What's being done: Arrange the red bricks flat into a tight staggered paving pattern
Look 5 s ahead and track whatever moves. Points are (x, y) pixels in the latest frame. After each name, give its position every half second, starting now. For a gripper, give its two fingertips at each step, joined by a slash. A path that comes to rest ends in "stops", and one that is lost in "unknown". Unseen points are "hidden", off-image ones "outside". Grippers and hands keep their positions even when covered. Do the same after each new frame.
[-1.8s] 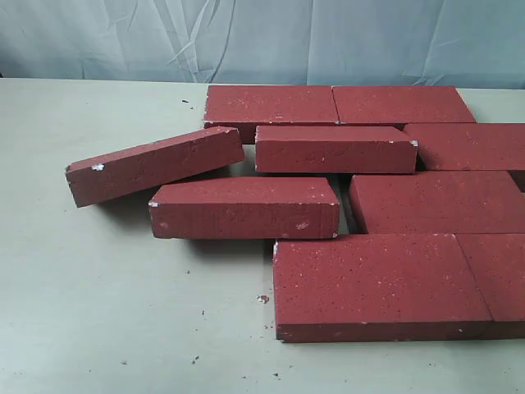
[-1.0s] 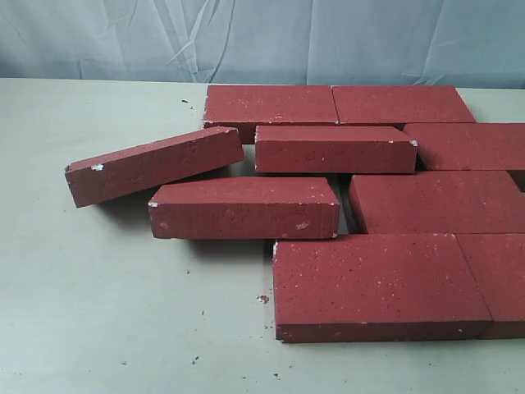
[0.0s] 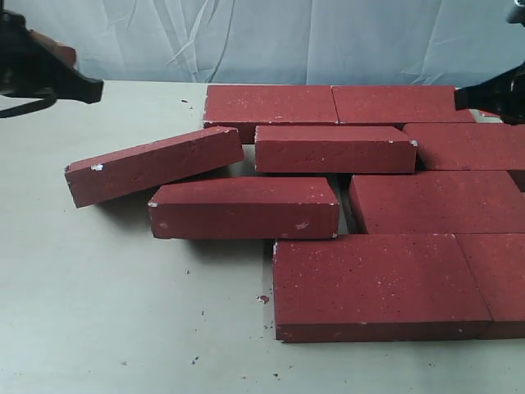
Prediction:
red brick: (155, 166) (155, 166) (147, 166) (115, 165) (98, 168) stops
red brick: (336, 149) (336, 149) (326, 150) (289, 152) (266, 153) (263, 154) (263, 157) (262, 163) stops
red brick: (244, 209) (244, 209) (244, 209) (243, 209) (240, 209) (236, 210) (209, 242) (153, 307) stops
robot's left gripper: (77, 60)/(78, 60) (126, 107)/(127, 107) (127, 113)/(127, 114) (110, 110)/(110, 110) (97, 108)/(97, 108) (84, 118)/(84, 118) (86, 117)/(86, 117) (116, 100)/(116, 100) (155, 122)/(156, 122) (181, 125)/(181, 125) (189, 140)/(190, 140)
robot's right gripper: (484, 108)/(484, 108) (447, 124)/(447, 124) (411, 140)/(411, 140) (372, 141)/(372, 141) (340, 136)/(340, 136) (350, 162)/(350, 162) (290, 200)/(290, 200) (269, 179)/(269, 179) (283, 185)/(283, 185) (298, 207)/(298, 207) (306, 197)/(306, 197)

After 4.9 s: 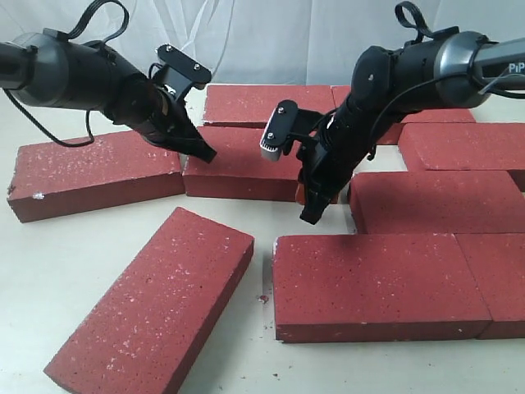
red brick: (262, 163) (264, 163) (266, 163) (270, 164) (275, 163) (281, 163) (281, 162) (284, 158) (289, 158) (309, 158) (319, 158)
robot's left gripper: (188, 139)/(188, 139) (193, 142)/(193, 142) (186, 151)/(186, 152) (188, 152)/(188, 152) (209, 150)/(209, 150) (208, 147)/(208, 147) (198, 148)/(199, 148) (202, 149)/(202, 149) (213, 155)/(213, 155) (239, 160)/(240, 160) (219, 143)/(220, 143)
robot's right gripper: (300, 201)/(300, 201) (308, 184)/(308, 184) (317, 186)/(317, 186) (340, 176)/(340, 176) (313, 198)/(313, 198) (298, 190)/(298, 190) (275, 183)/(275, 183) (277, 183)/(277, 183) (367, 152)/(367, 152) (365, 148)/(365, 148) (316, 150)/(316, 150)

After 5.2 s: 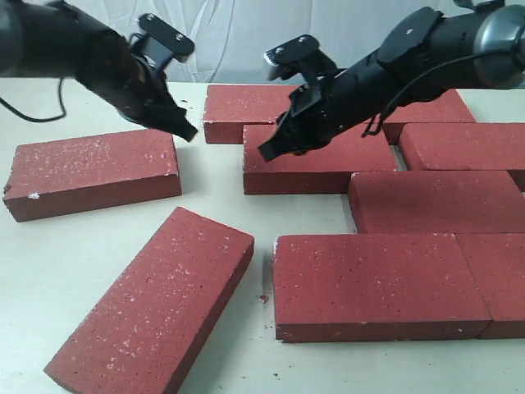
red brick: (319, 158) (320, 158) (321, 158) (323, 158) (332, 158) (341, 158) stops
robot's left gripper: (168, 117)/(168, 117) (95, 103)/(95, 103) (101, 93)/(101, 93) stops
robot's right gripper: (265, 149)/(265, 149) (221, 133)/(221, 133) (224, 154)/(224, 154) (237, 155)/(237, 155) (249, 157)/(249, 157) (261, 158)/(261, 158) (264, 158)/(264, 158) (254, 150)/(254, 150) (257, 124)/(257, 124) (294, 139)/(294, 139) (293, 129)/(293, 129)

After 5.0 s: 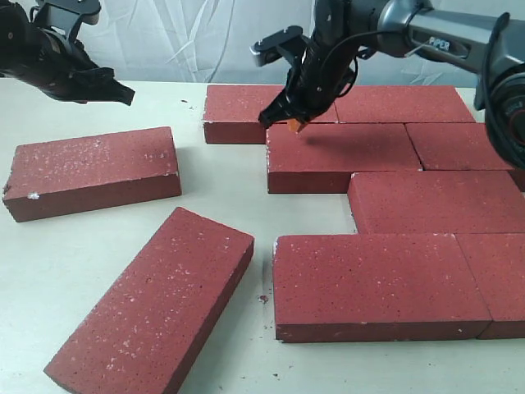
red brick: (153, 307) (153, 307) (153, 307) (153, 307) (153, 307) (153, 307) (153, 307) (153, 303) (153, 284) (154, 267) (154, 267)
robot's left gripper: (103, 92)/(103, 92) (105, 121)/(105, 121) (153, 147)/(154, 147) (108, 186)/(108, 186) (81, 301)/(82, 301) outside outside outside (41, 358)/(41, 358) (16, 293)/(16, 293) (14, 282)/(14, 282)
robot's right gripper: (293, 129)/(293, 129) (315, 110)/(315, 110) (316, 131)/(316, 131) (281, 168)/(281, 168) (265, 192)/(265, 192) (244, 204)/(244, 204) (247, 215)/(247, 215) (238, 227)/(238, 227) (245, 236)/(245, 236) (255, 252)/(255, 252) (266, 230)/(266, 230)

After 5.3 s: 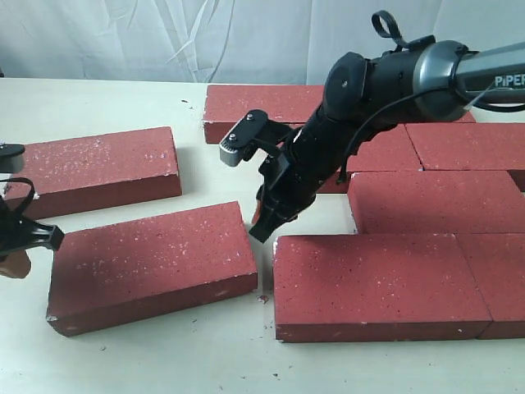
red brick: (154, 267) (157, 254) (160, 241) (167, 230) (177, 228) (179, 227) (179, 227) (179, 227) (178, 219) stops
robot's left gripper: (24, 272)/(24, 272) (51, 283)/(51, 283) (66, 248)/(66, 248) (79, 226)/(79, 226) (86, 225)/(86, 225) (71, 199)/(71, 199) (81, 215)/(81, 215) (85, 220)/(85, 220) (92, 220)/(92, 220) (92, 206)/(92, 207) (70, 181)/(70, 181)
robot's right gripper: (255, 226)/(255, 226) (246, 227)/(246, 227) (249, 215)/(249, 215) (256, 200)/(256, 200) (270, 198)/(270, 198) (297, 197)/(297, 197) (256, 204)/(256, 204) (214, 278)/(214, 278) (214, 256)/(214, 256) (213, 252)/(213, 252) (307, 187)/(307, 187)

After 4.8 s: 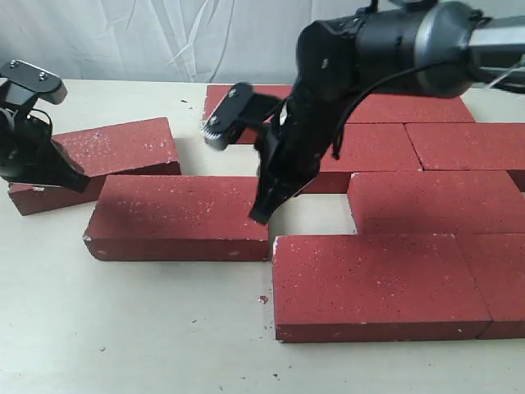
red brick: (178, 218) (178, 218) (178, 218) (182, 218) (183, 216) (183, 216) (184, 215) (184, 214) (184, 214) (187, 214) (194, 214)
robot's left gripper: (81, 177)/(82, 177) (74, 196)/(75, 196) (82, 204)/(82, 204) (101, 207)/(101, 207) (103, 201)/(103, 201) (102, 201)/(102, 201) (102, 201)/(102, 201) (85, 191)/(85, 191) (93, 209)/(94, 209) (106, 209)/(106, 209) (112, 211)/(113, 211)
robot's right gripper: (264, 203)/(264, 203) (339, 190)/(339, 190) (309, 190)/(309, 190) (306, 190)/(306, 190) (295, 206)/(295, 206) (231, 265)/(231, 265) (245, 253)/(245, 253) (250, 235)/(250, 235) (240, 253)/(240, 253) (250, 249)/(250, 249) (261, 248)/(261, 248)

